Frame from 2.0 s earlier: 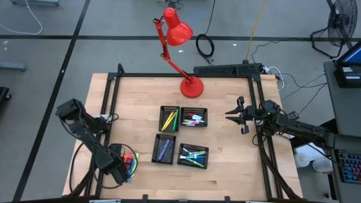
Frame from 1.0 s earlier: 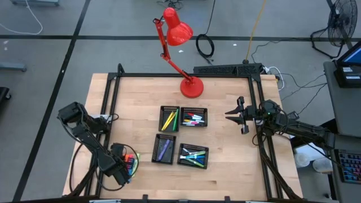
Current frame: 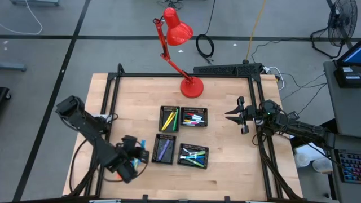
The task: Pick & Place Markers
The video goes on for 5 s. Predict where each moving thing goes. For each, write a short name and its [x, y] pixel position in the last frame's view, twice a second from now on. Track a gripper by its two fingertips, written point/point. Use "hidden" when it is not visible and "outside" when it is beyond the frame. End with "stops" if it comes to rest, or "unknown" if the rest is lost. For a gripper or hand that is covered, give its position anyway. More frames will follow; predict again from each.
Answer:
blue marker: [139, 153] [149, 153] [159, 152] [167, 151] stops
light green marker: [135, 165] [135, 165] [135, 165] [135, 165] [135, 165] [135, 165] [135, 165] [136, 165] [138, 166] [143, 167] [150, 168]
robot's left gripper: [143, 148]/[144, 148] [163, 143]/[164, 144] [163, 143]/[166, 144] [152, 151]/[155, 153] [133, 165]/[136, 166] [120, 166]/[126, 167] [115, 165]/[122, 166] [115, 165]/[122, 166] [117, 166]/[123, 168] [118, 166]/[124, 167] [119, 165]/[121, 165]

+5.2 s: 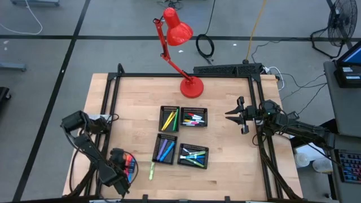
orange marker: [121, 164] [131, 151] [151, 148] [158, 149] [165, 150] [172, 151] [172, 151] [173, 151] [175, 150] stops
robot's left gripper: [119, 161]/[120, 162] [132, 150]/[133, 150] [153, 146]/[154, 146] [167, 144]/[169, 145] [166, 149]/[168, 150] [159, 173]/[162, 176] [155, 179]/[158, 181] [151, 171]/[155, 173] [155, 166]/[158, 168] [151, 167]/[155, 168] [150, 168]/[152, 168]

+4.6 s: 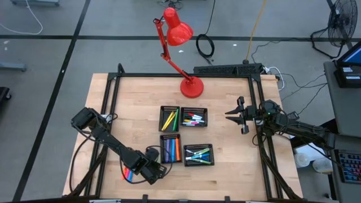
light green marker: [157, 166] [156, 165] [150, 162] [159, 157] [164, 153] [169, 150] stops
robot's left gripper: [151, 166]/[154, 168] [150, 167]/[152, 168] [146, 163]/[147, 164] [161, 157]/[162, 158] [168, 149]/[171, 150] [160, 157]/[166, 160] [129, 171]/[136, 173] [117, 165]/[125, 167] [118, 164]/[126, 165] [119, 165]/[127, 167] [122, 164]/[127, 165]

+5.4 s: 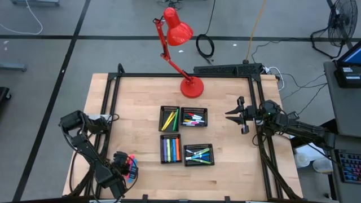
orange marker: [125, 166] [139, 159] [153, 152] [167, 145] [172, 146] [174, 148] [171, 150] stops
robot's left gripper: [125, 162]/[126, 163] [122, 155]/[125, 156] [148, 145]/[150, 145] [170, 142]/[172, 143] [173, 141]/[175, 141] [174, 146]/[178, 148] [164, 157]/[169, 160] [146, 171]/[149, 172] [138, 172]/[141, 173] [132, 175]/[136, 177] [130, 172]/[135, 174]

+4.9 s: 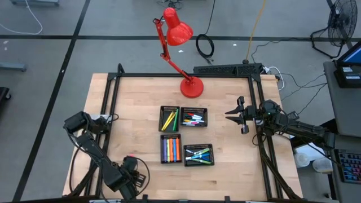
blue marker: hidden hidden [137, 169] [152, 164] [167, 152] [175, 148] stops
robot's left gripper: [129, 172]/[135, 174] [132, 172]/[137, 174] [136, 171]/[138, 172] [154, 166]/[155, 166] [175, 156]/[176, 156] [174, 150]/[177, 152] [161, 159]/[167, 162] [133, 165]/[138, 166] [127, 163]/[132, 164] [130, 165]/[135, 166] [130, 164]/[135, 165]

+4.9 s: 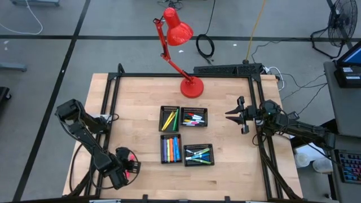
pink marker: [130, 166] [136, 160] [142, 155] [156, 160] [174, 148] [171, 148] [168, 148] stops
robot's left gripper: [130, 164]/[134, 165] [130, 163]/[133, 164] [145, 152]/[146, 152] [159, 158]/[159, 159] [176, 146]/[177, 147] [172, 145]/[174, 146] [171, 145]/[175, 148] [177, 147]/[177, 153] [160, 135]/[160, 144] [164, 134]/[163, 141] [150, 124]/[149, 131]

